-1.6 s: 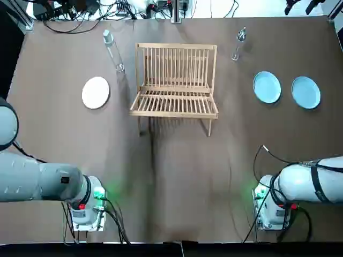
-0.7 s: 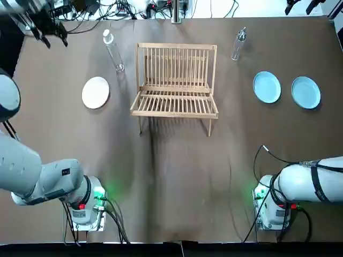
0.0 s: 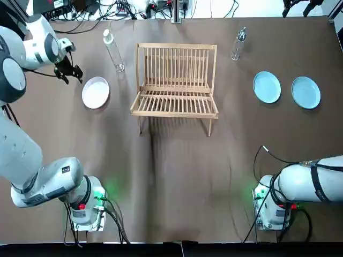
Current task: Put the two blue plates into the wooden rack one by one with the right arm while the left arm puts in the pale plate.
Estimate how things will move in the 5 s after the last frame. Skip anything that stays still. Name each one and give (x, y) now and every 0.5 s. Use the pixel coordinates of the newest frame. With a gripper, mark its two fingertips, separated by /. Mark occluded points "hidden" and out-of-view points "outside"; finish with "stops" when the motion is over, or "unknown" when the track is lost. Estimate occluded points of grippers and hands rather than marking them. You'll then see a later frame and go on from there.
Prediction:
pale plate: (95, 93) (95, 93) (95, 93) (95, 92) (82, 85) (96, 85) (131, 90) (143, 90) (148, 94) (153, 97) (154, 98)
blue plate: (267, 87) (267, 87) (267, 87) (267, 87) (267, 87) (267, 87) (267, 87) (265, 87) (268, 87) (272, 87) (281, 81)
left gripper: (68, 84)/(82, 82) (76, 89)/(84, 88) (83, 94)/(86, 94) (82, 92)/(84, 92) (66, 84)/(68, 83) (78, 84)/(80, 84) (111, 90)/(114, 89) (124, 92)/(126, 91) (121, 82)/(128, 76) (118, 71)/(130, 60) (90, 47)/(108, 42)
right gripper: (284, 17)/(305, 17) (278, 34)/(297, 35) (273, 51)/(290, 52) (277, 66)/(291, 69) (277, 76)/(286, 78) (277, 83)/(285, 85) (277, 88)/(280, 90) (277, 90)/(279, 91) (280, 88)/(282, 89) (284, 87)/(286, 87) (294, 81)/(296, 82)

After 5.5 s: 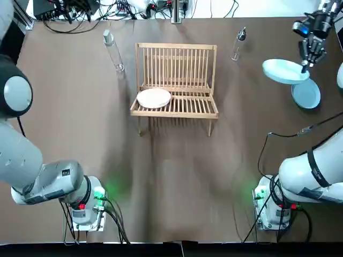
blue plate: (286, 71) (243, 82) (218, 90) (202, 93) (201, 96) stops
left gripper: (71, 22)/(88, 19) (59, 17)/(76, 14) (58, 17)/(75, 14) (57, 16)/(74, 14) (61, 17)/(79, 14) (61, 17)/(79, 14) (60, 17)/(77, 14) (62, 17)/(80, 14) (67, 17)/(84, 14) (68, 17)/(85, 14) (70, 17)/(88, 15)
right gripper: (302, 72)/(304, 73) (262, 80)/(264, 81) (234, 91)/(236, 92) (218, 95)/(220, 96) (215, 98)/(218, 99) (215, 97)/(218, 100) (230, 84)/(235, 86) (263, 70)/(268, 72) (298, 69)/(304, 72) (313, 81)/(319, 83) (322, 91)/(328, 92)

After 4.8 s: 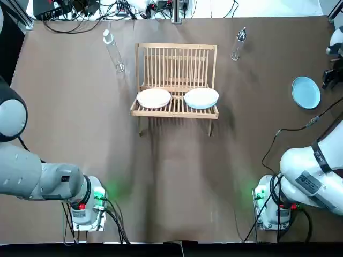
blue plate: (306, 93) (306, 93) (306, 93) (305, 94) (299, 97) (294, 96) (294, 85) (284, 75) (246, 75) (218, 81) (207, 89)
left gripper: (69, 17)/(86, 14) (72, 18)/(90, 15) (72, 18)/(90, 15) (73, 18)/(90, 15) (73, 18)/(91, 15) (75, 18)/(93, 15) (77, 18)/(95, 15) stops
right gripper: (323, 88)/(329, 90) (321, 94)/(328, 96) (317, 97)/(322, 99) (315, 98)/(318, 99) (311, 98)/(313, 99) (306, 96)/(308, 97) (306, 87)/(308, 89) (299, 76)/(301, 78) (264, 75)/(265, 76) (235, 82)/(237, 83) (223, 89)/(226, 90)

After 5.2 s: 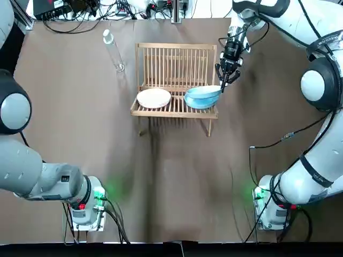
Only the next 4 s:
right gripper: (221, 92)/(223, 93) (221, 92)/(223, 93) (221, 89)/(224, 91) (230, 71)/(234, 73) (245, 49)/(254, 52) (261, 27)/(274, 31) (274, 10)/(292, 14) (280, 16)/(300, 17) (281, 20)/(301, 19)

